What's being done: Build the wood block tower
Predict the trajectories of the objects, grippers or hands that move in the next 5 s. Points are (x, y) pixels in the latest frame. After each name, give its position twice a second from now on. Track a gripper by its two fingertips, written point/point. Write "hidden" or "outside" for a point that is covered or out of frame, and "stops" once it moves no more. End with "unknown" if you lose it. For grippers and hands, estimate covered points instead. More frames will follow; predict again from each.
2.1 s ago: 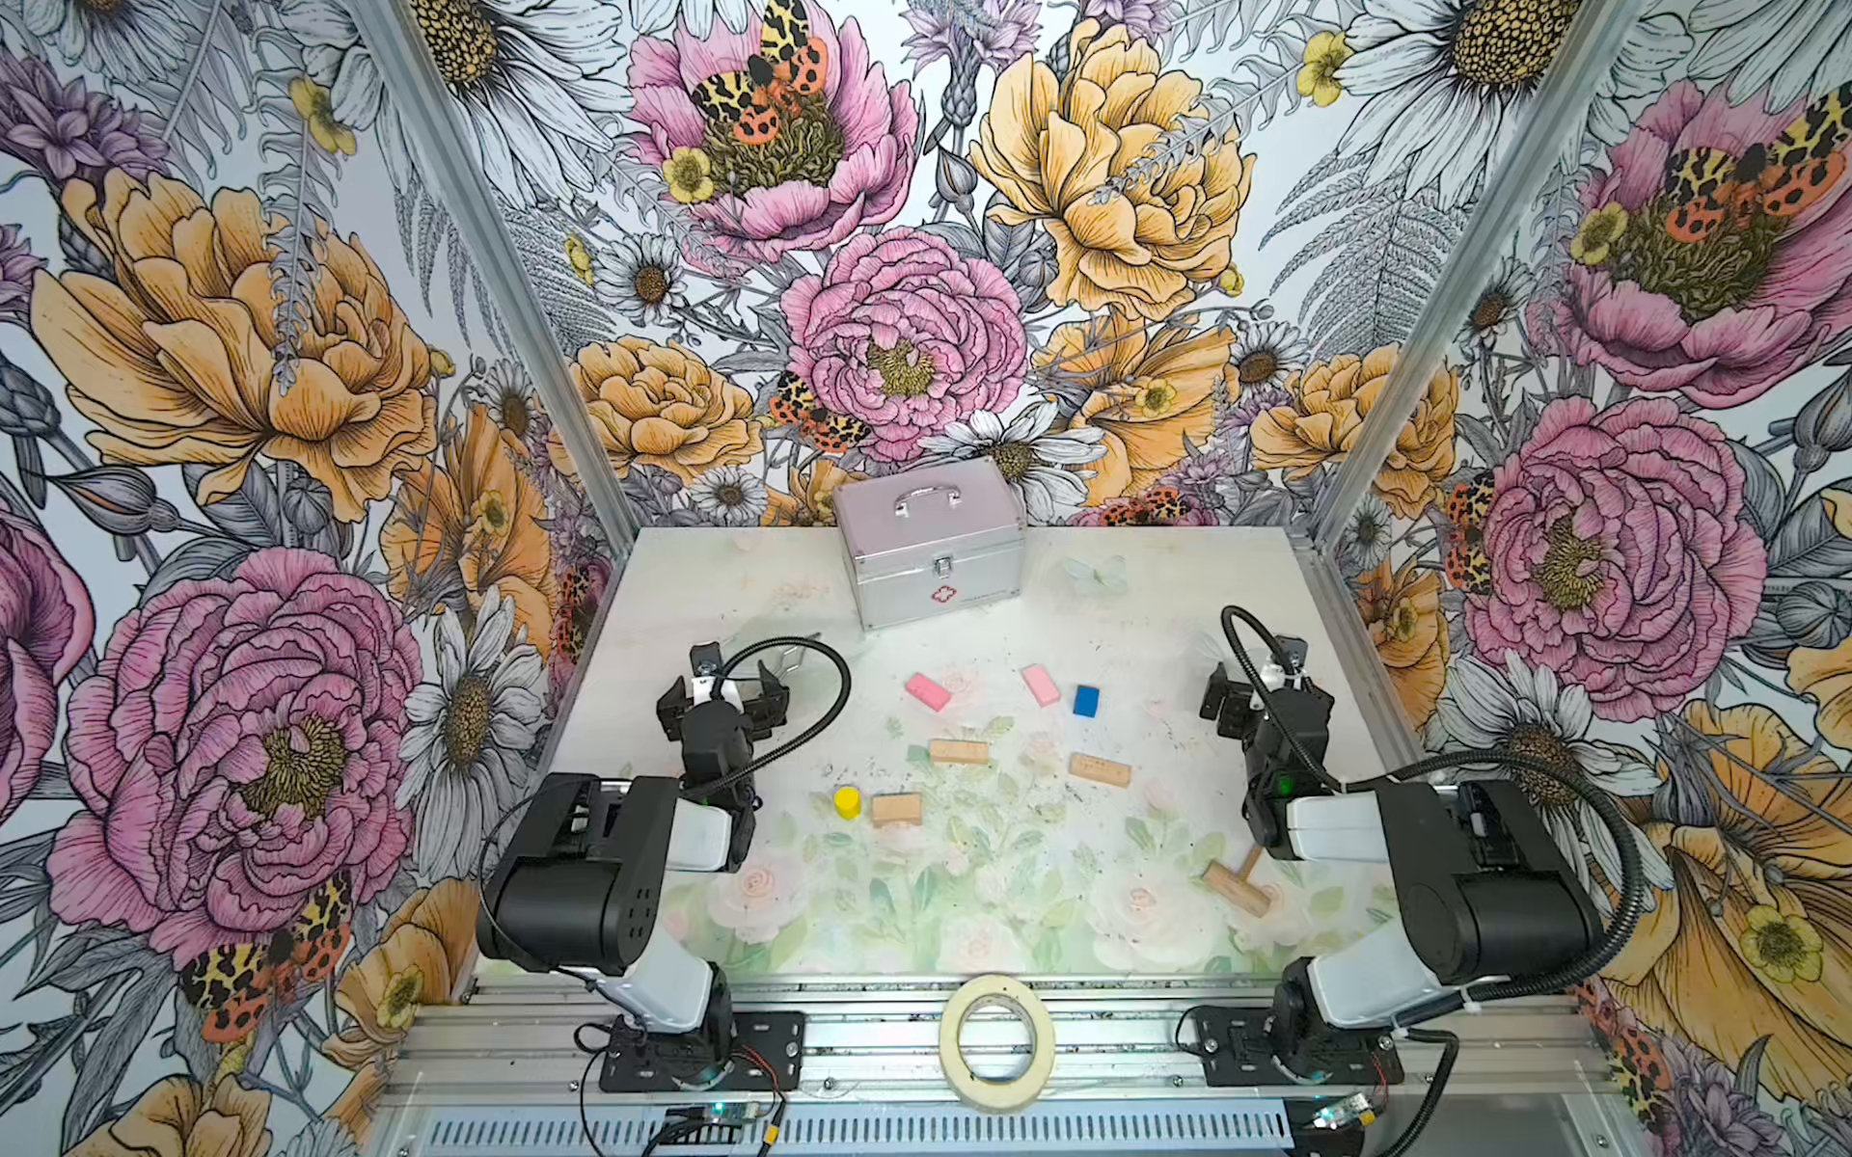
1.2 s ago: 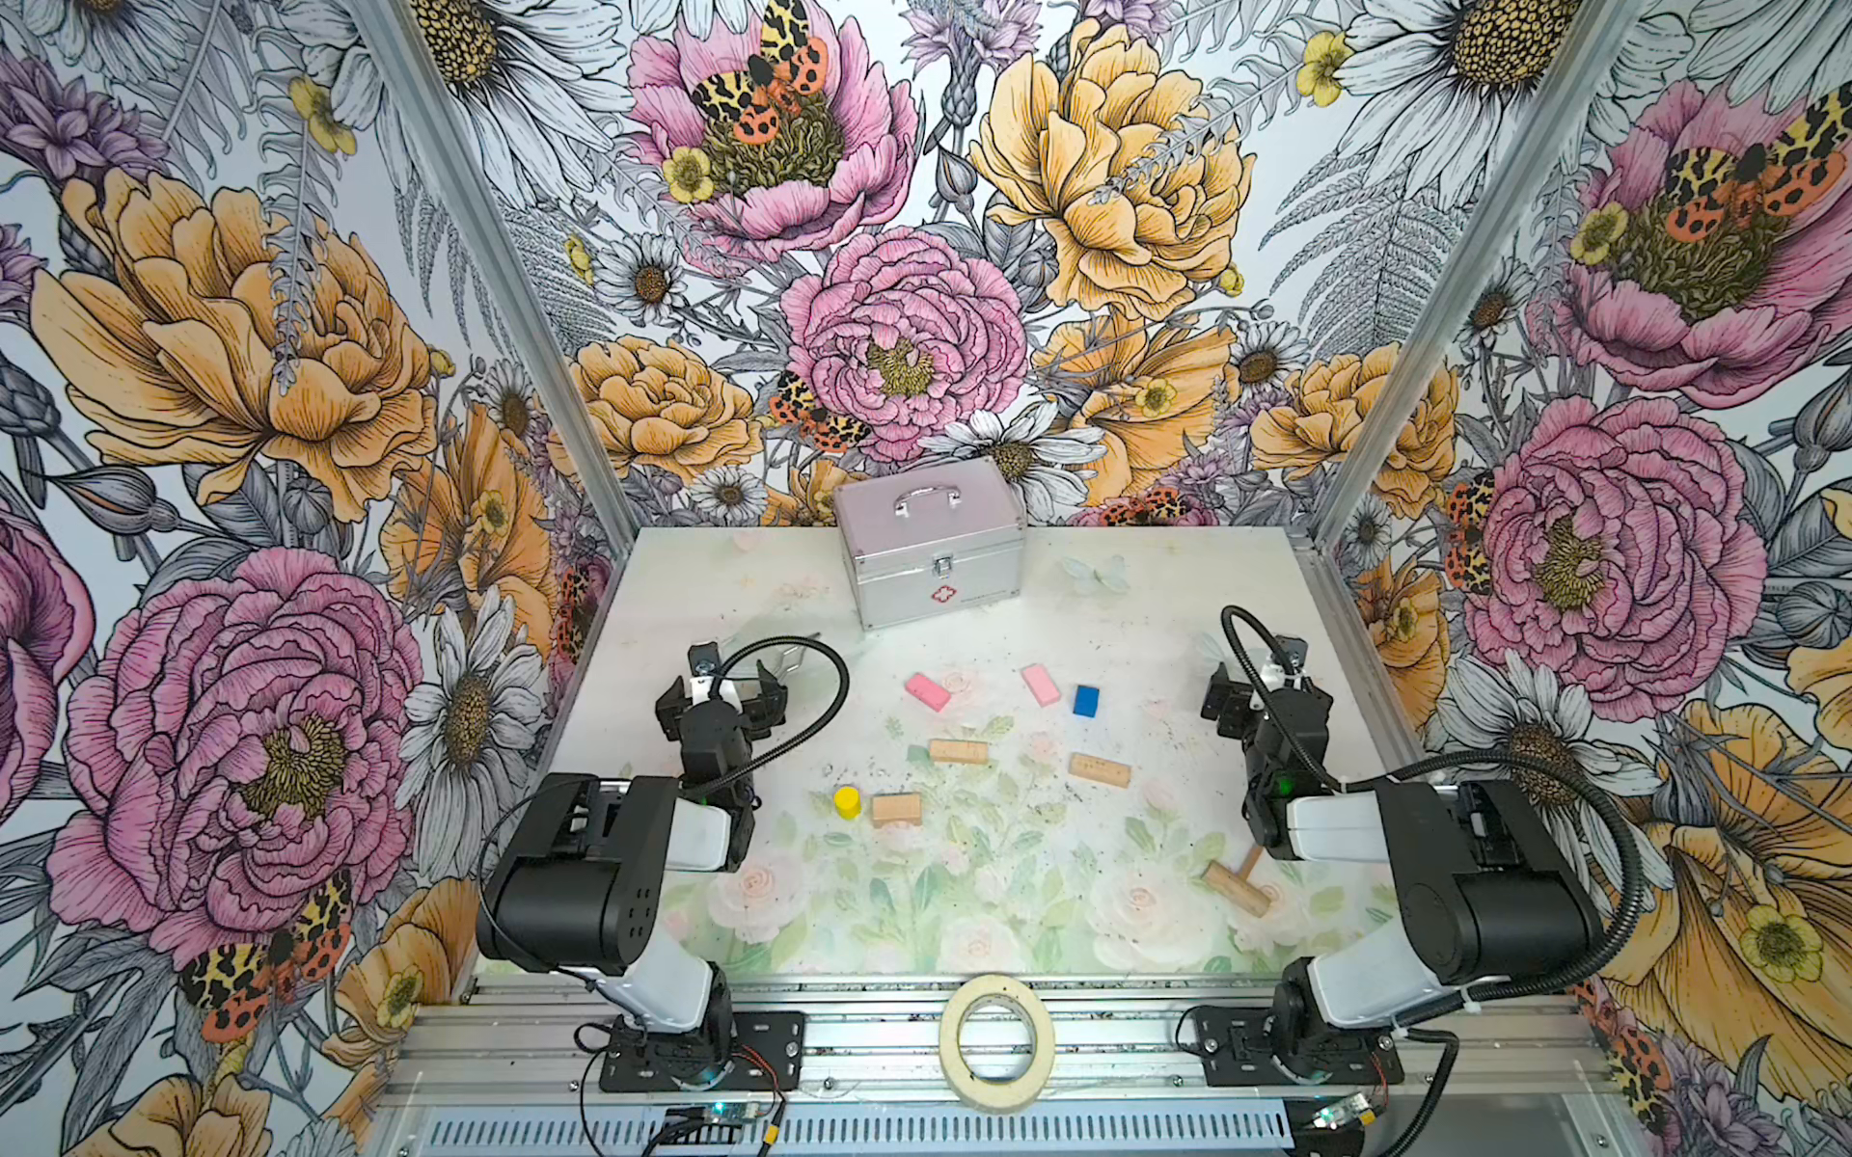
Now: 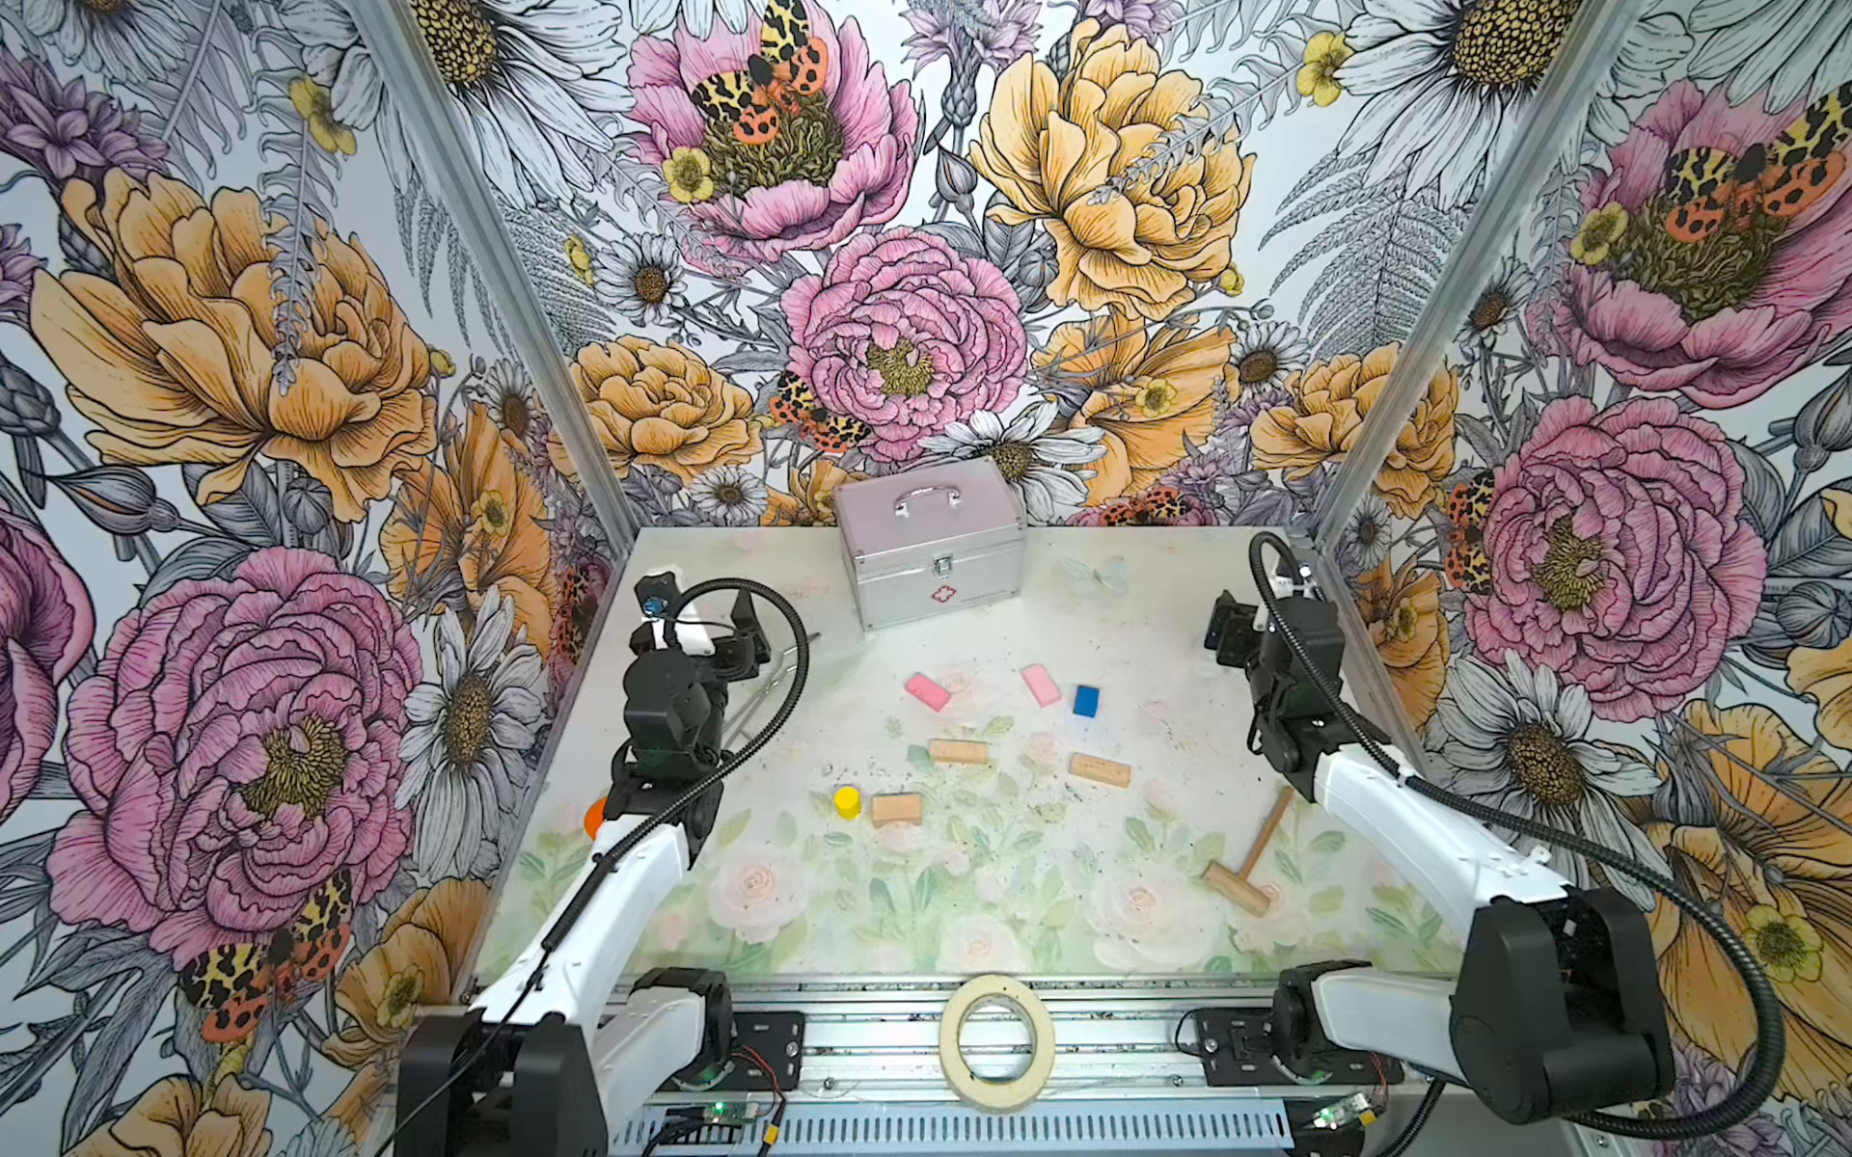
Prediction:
left gripper: (663, 607)/(744, 596) (715, 613)/(789, 601) (718, 629)/(784, 618) (718, 637)/(781, 628) stops
right gripper: (1224, 596)/(1299, 602) (1036, 707)/(1080, 705) (941, 751)/(949, 719) (924, 767)/(932, 729) (930, 769)/(935, 732) (939, 769)/(942, 735) (948, 763)/(951, 737) (965, 758)/(968, 732) (980, 750)/(983, 724) stops

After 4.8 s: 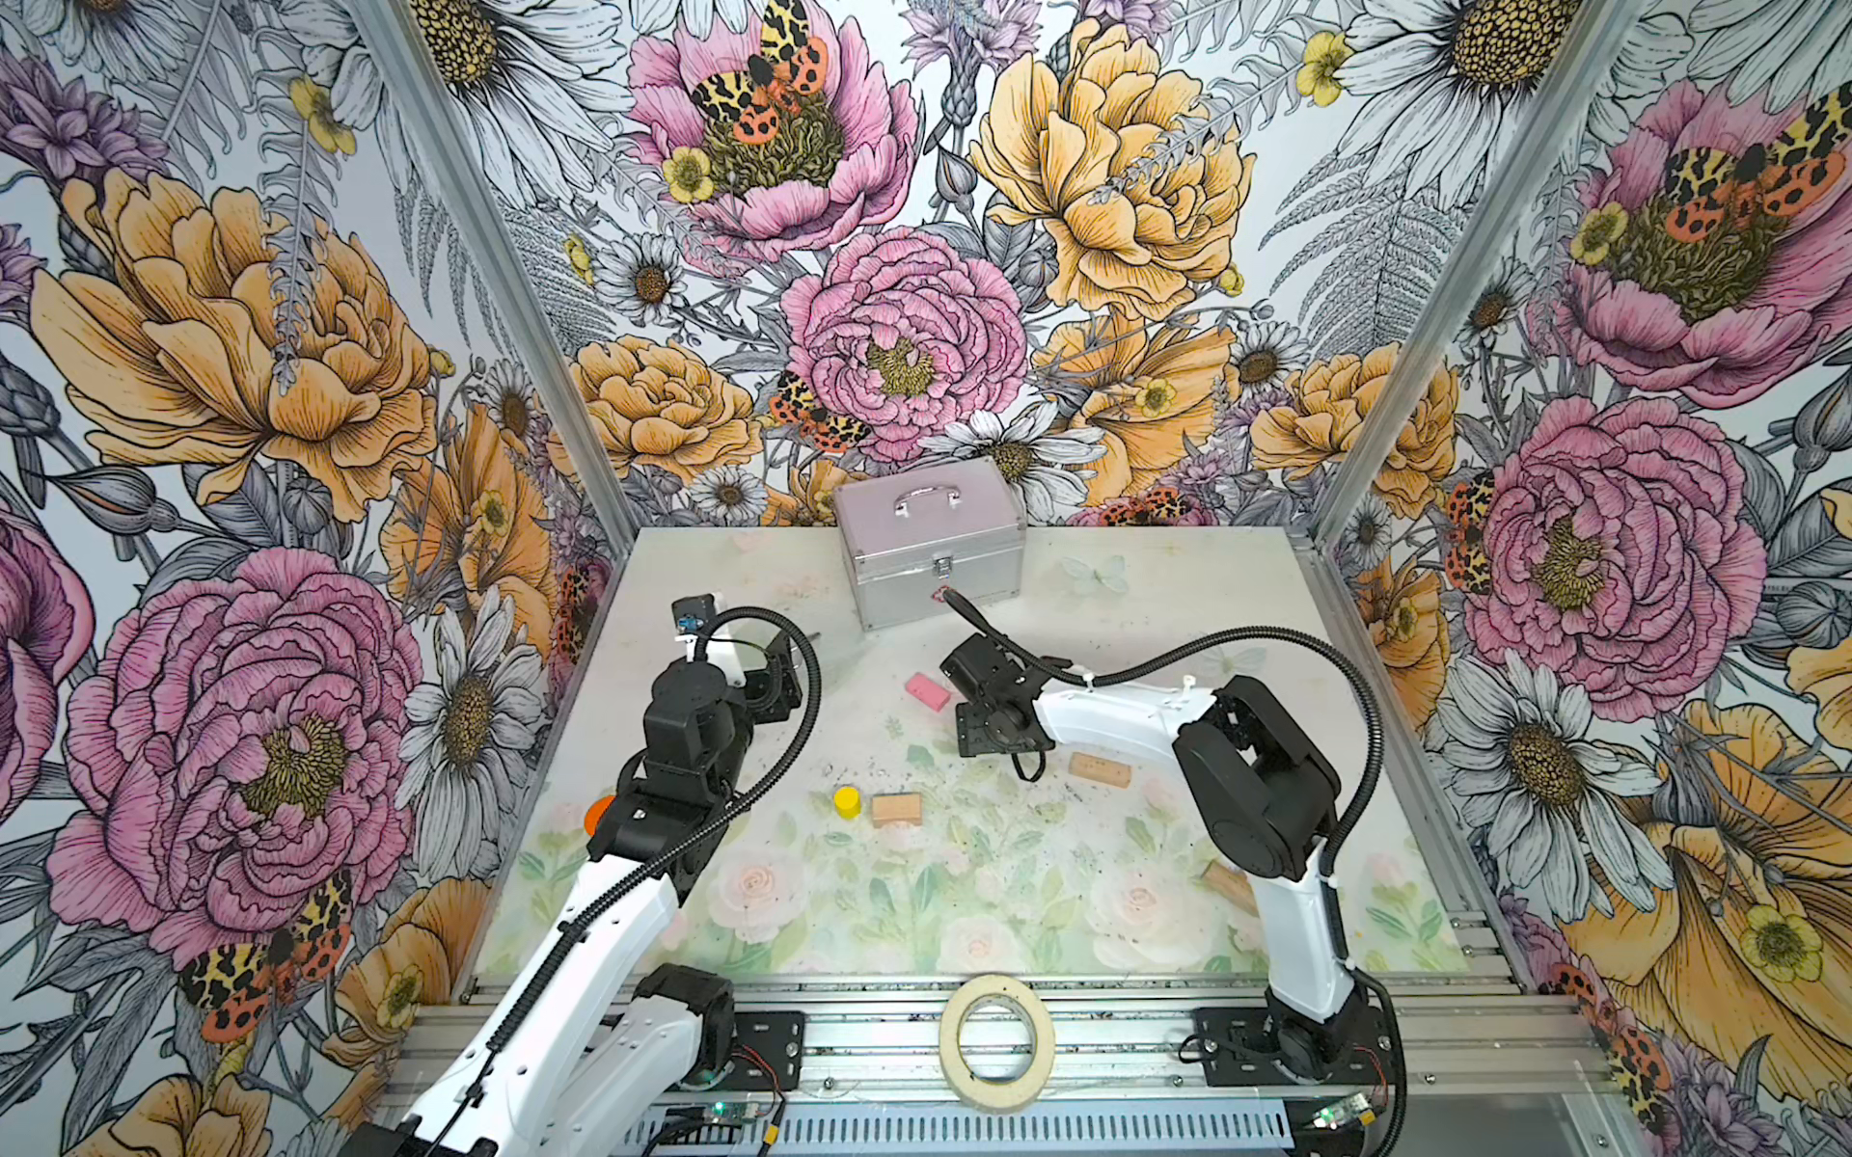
right gripper: (981, 749)/(984, 723) (978, 752)/(981, 720) (975, 752)/(978, 717) (973, 748)/(977, 713) (971, 744)/(976, 710) (969, 740)/(975, 706) (1044, 765)/(1054, 728) (1074, 782)/(1085, 744) stops

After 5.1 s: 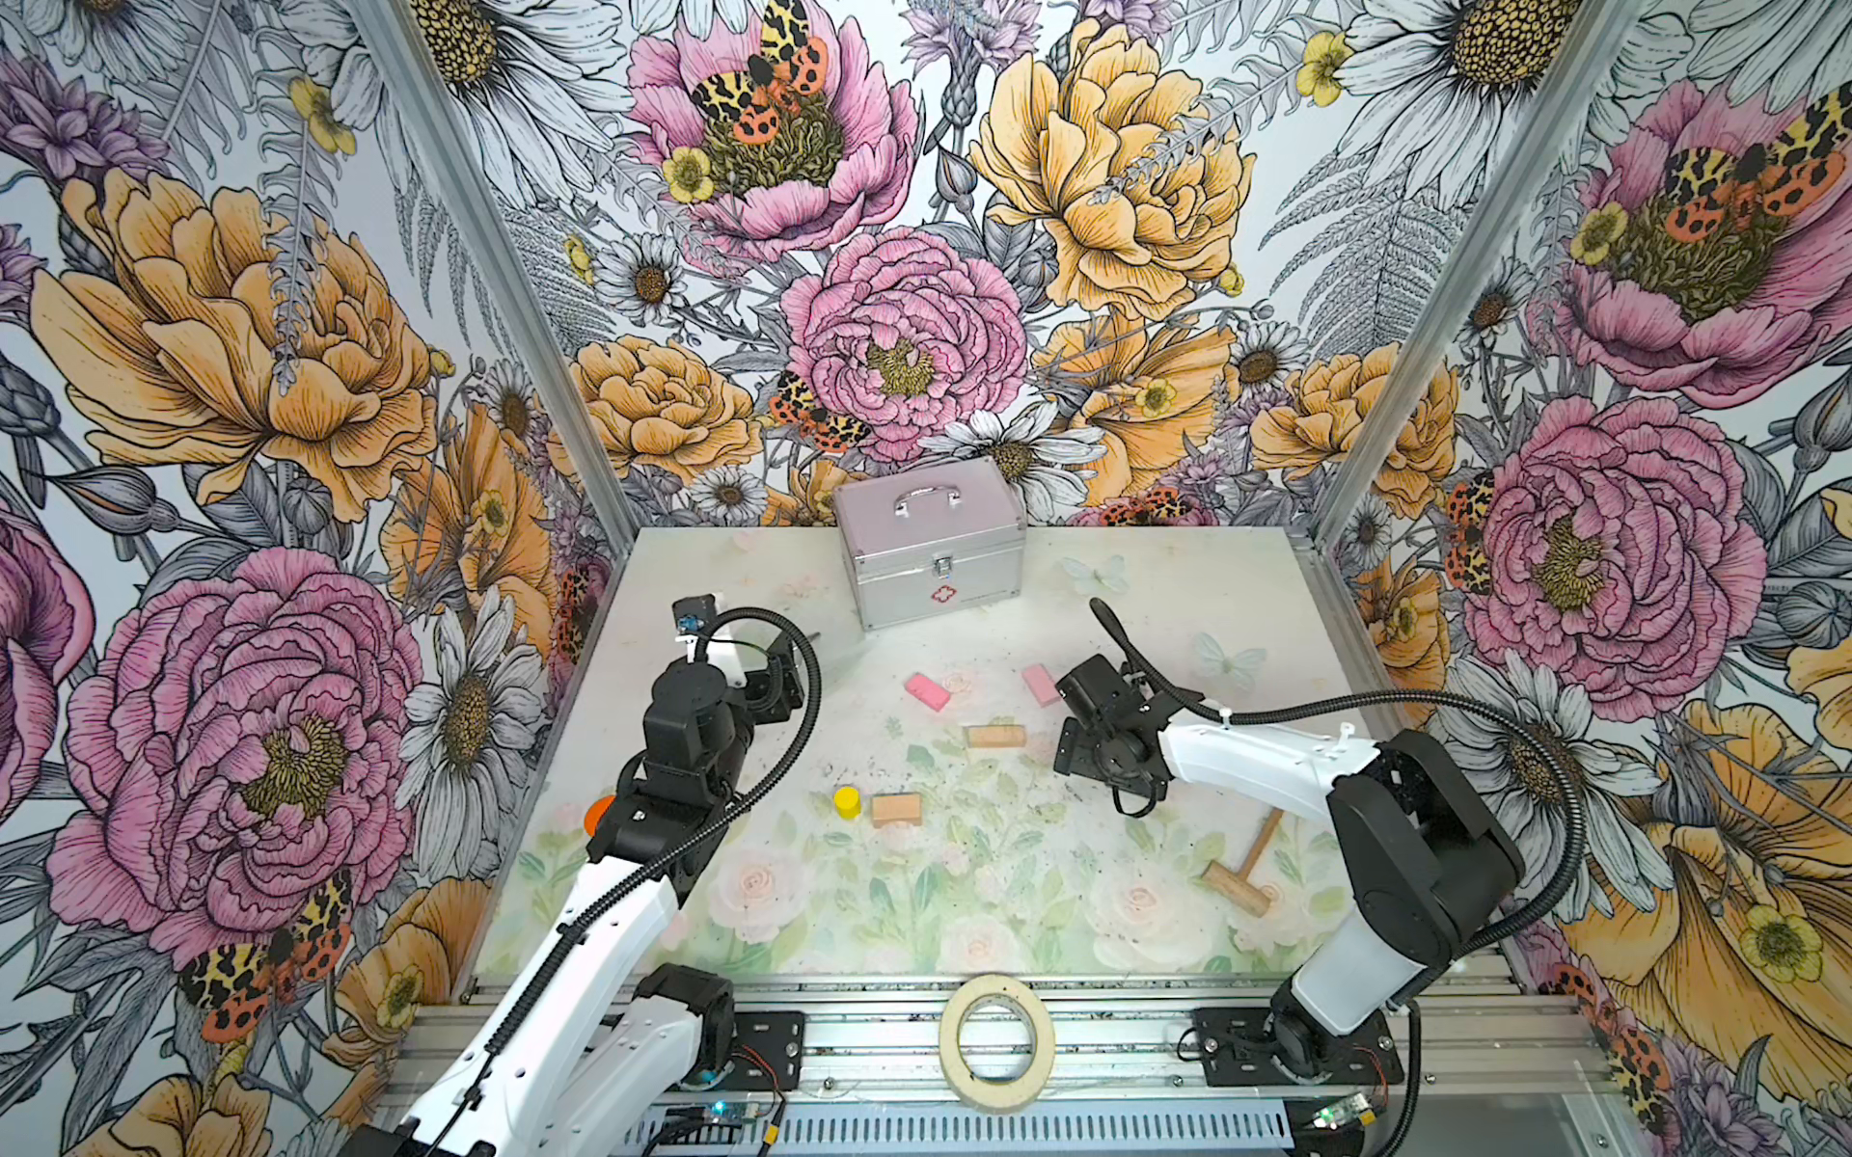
right gripper: (1085, 778)/(1091, 752) (1085, 778)/(1091, 752) (1083, 776)/(1089, 750) (1082, 775)/(1088, 749) (1022, 778)/(1026, 751) (995, 775)/(998, 749) (987, 767)/(990, 741) stops

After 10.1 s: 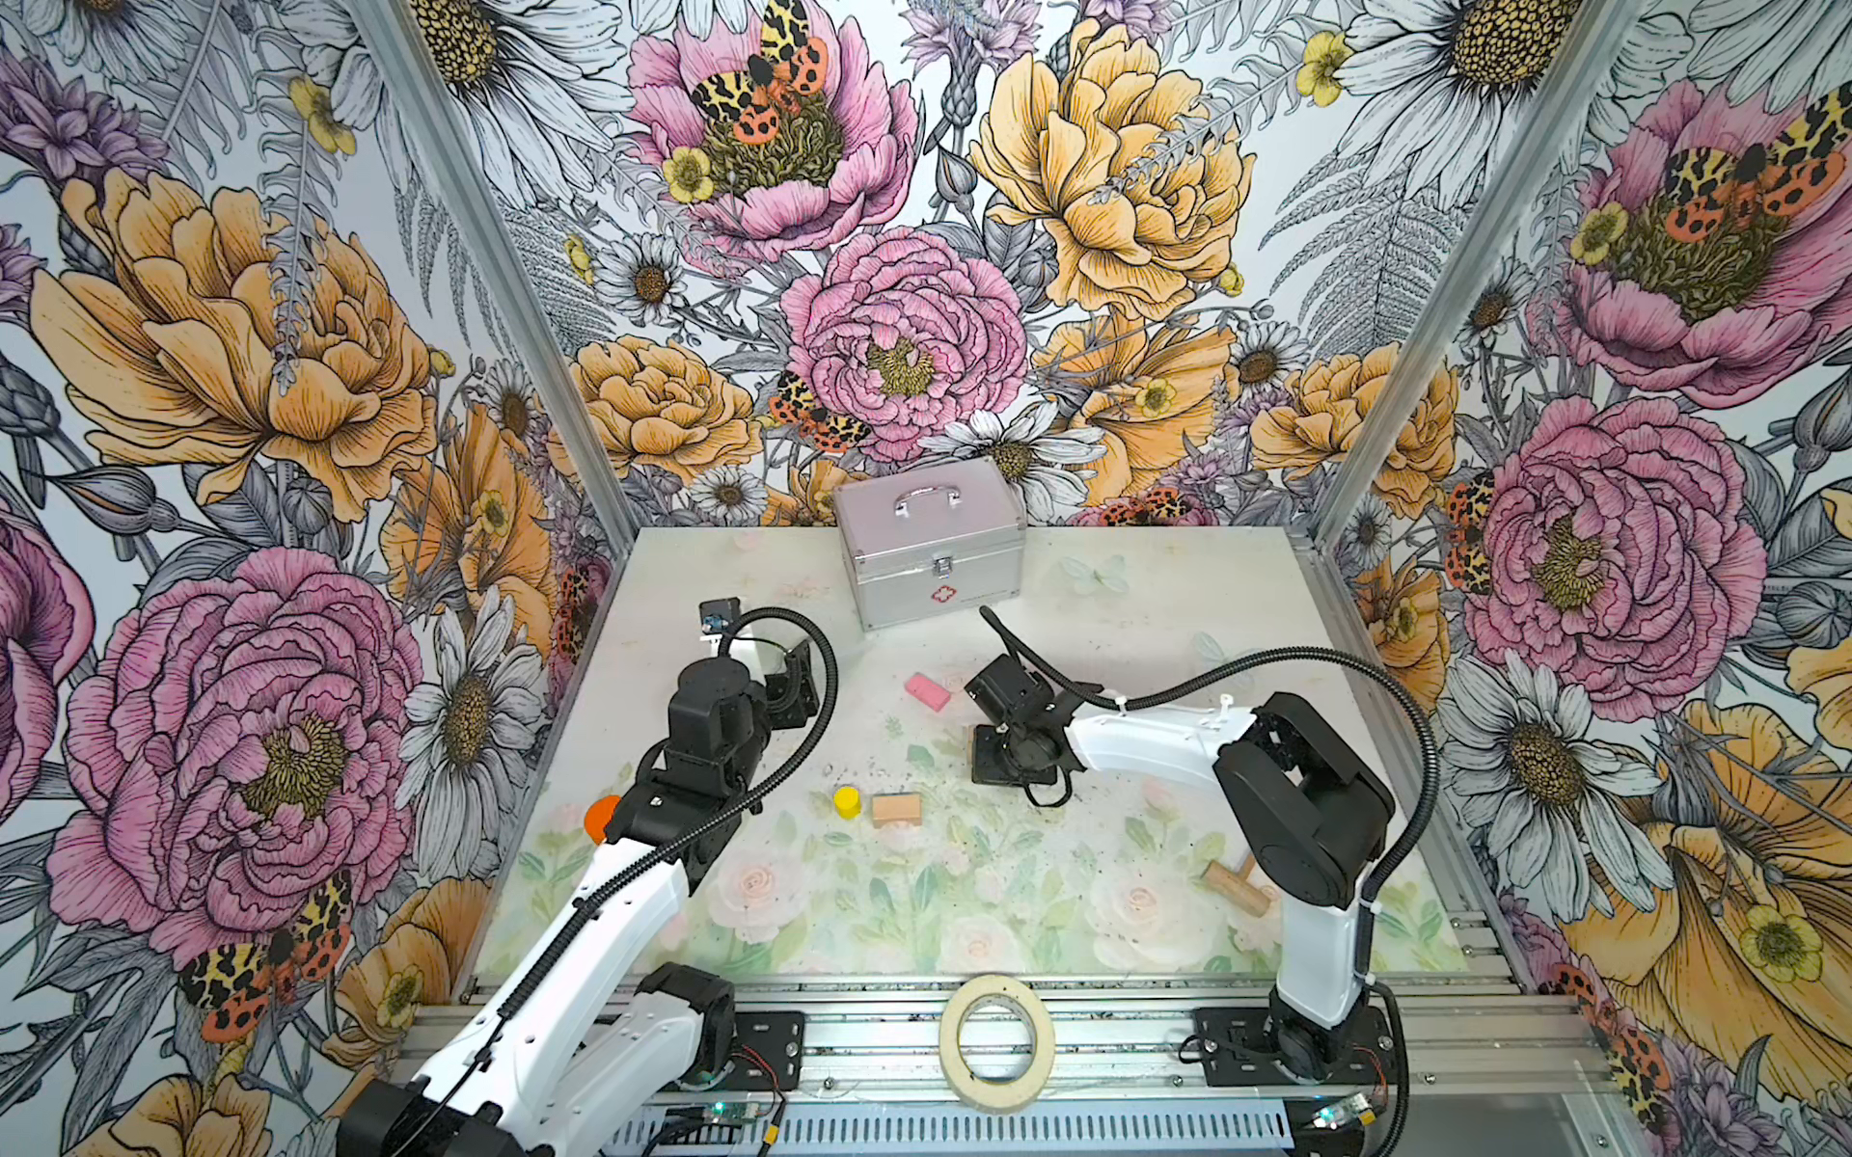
right gripper: (992, 781)/(995, 755) (992, 781)/(995, 755) (995, 781)/(998, 752) (1011, 740)/(1039, 722) (1027, 699)/(1080, 692) (1037, 683)/(1097, 679) (1030, 695)/(1085, 686) (1031, 697)/(1077, 688) (1019, 706)/(1060, 699) (982, 727)/(1025, 724) (965, 747)/(1008, 744)

